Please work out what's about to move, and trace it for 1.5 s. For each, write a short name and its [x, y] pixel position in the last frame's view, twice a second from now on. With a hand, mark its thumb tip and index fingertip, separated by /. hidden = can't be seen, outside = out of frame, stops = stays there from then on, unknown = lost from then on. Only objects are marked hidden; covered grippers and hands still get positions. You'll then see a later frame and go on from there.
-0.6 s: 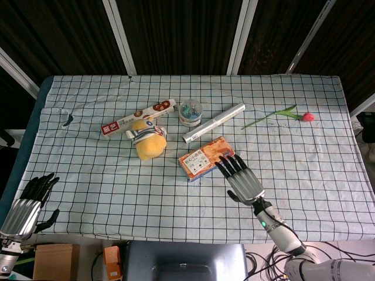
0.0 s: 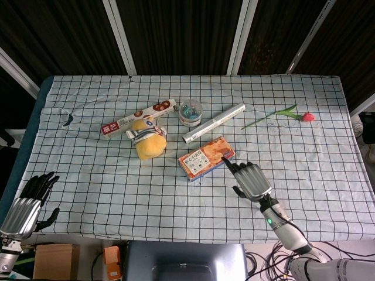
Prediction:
right robot hand: [234, 187]/[222, 157] [229, 181]/[220, 160] [225, 180]/[215, 163] [227, 185]/[217, 164]

